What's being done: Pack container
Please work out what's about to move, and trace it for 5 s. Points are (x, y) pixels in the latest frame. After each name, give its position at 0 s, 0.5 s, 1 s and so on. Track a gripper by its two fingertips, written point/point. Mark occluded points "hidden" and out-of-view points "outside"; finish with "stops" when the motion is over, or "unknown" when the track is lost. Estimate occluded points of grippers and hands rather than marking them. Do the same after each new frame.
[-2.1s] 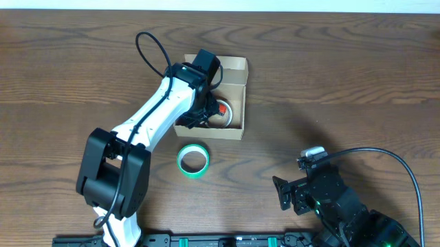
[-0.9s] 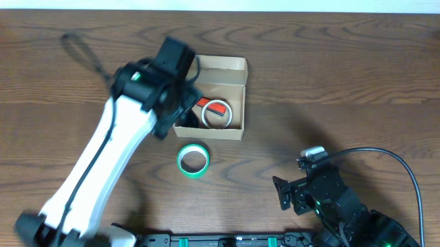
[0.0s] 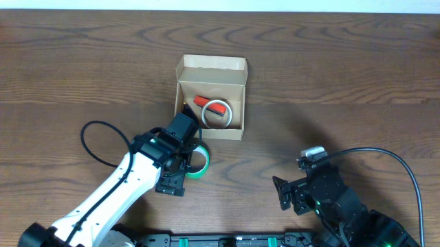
green tape roll: (193, 161) (192, 160) (190, 160) (194, 129) (206, 89) (200, 88) (198, 94) (195, 107) (197, 113) stops
robot's left gripper: (177, 185)/(185, 155) (186, 186)/(191, 164) (188, 177)/(189, 176) (178, 158)/(179, 157) (202, 104)/(202, 104) (200, 104)/(200, 103) (201, 110)/(201, 109) (196, 123)/(196, 121) (197, 126)/(196, 118) (195, 128)/(194, 100) (171, 118)/(187, 85)

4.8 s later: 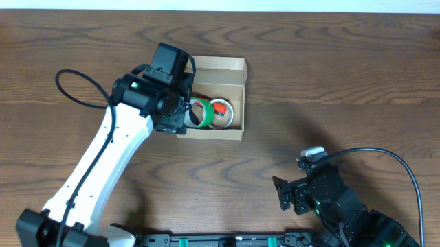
cardboard box with lid: (210, 98) (210, 98) (210, 98) (210, 98) (210, 98) (210, 98) (210, 98) (210, 98) (210, 98) (211, 91) (211, 83)
robot's left gripper: (182, 121)/(187, 86) (159, 109)/(190, 90) (151, 116)/(187, 105) (151, 117)/(187, 106) (152, 113)/(186, 102) (131, 70)/(131, 70) (154, 80)/(154, 79) (170, 82)/(170, 82) (183, 82)/(183, 81) (185, 78)/(185, 78) (185, 75)/(185, 75)
robot's right gripper: (274, 178)/(309, 167) (274, 178)/(309, 167) (274, 178)/(309, 167) (274, 177)/(309, 165) (269, 146)/(305, 140) (285, 85)/(285, 85) (267, 84)/(267, 84) (257, 87)/(257, 87) (246, 85)/(246, 85) (241, 75)/(241, 75) (239, 64)/(239, 64)

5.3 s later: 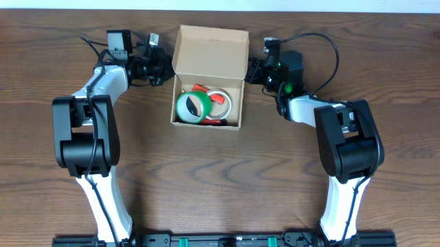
cardboard box with lid: (210, 78) (211, 76) (212, 73) (212, 72) (211, 77) (211, 87) (211, 96) (210, 100) stops
robot's left gripper: (185, 66)/(186, 65) (187, 63)/(187, 62) (187, 62)/(187, 61) (185, 58)/(186, 58) (184, 51)/(184, 51) (182, 63)/(183, 63) (164, 79)/(164, 79) (148, 84)/(148, 84) (147, 85)/(147, 85) (144, 86)/(148, 84) (117, 72)/(150, 60)
robot's right gripper: (239, 59)/(239, 59) (239, 54)/(239, 54) (241, 53)/(241, 53) (241, 47)/(241, 47) (240, 48)/(240, 48) (240, 52)/(240, 52) (218, 78)/(218, 78) (209, 105)/(209, 105) (208, 110)/(208, 110) (202, 108)/(209, 106) (213, 103)/(245, 91)

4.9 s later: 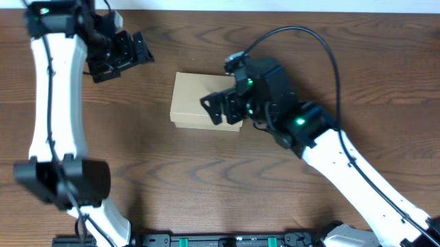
robot's left gripper: (120, 72)/(152, 60) (113, 85)/(151, 80) (127, 135)/(169, 142) (120, 171)/(159, 177) (118, 175)/(158, 181) (101, 165)/(144, 167) (90, 155)/(132, 156) (97, 163)/(135, 161) (96, 169)/(132, 165) (100, 172)/(135, 169) (100, 172)/(135, 169)
robot's right gripper: (202, 101)/(234, 89) (267, 121)/(306, 104) (297, 167)/(337, 150) (298, 175)/(335, 161) stops

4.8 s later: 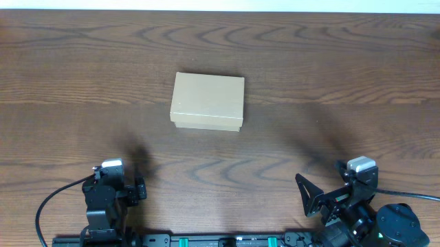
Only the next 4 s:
robot's right gripper: (298, 175)/(334, 163) (298, 178)/(334, 166) (311, 167)/(350, 164) (313, 157)/(349, 161) (308, 162)/(342, 166) stops

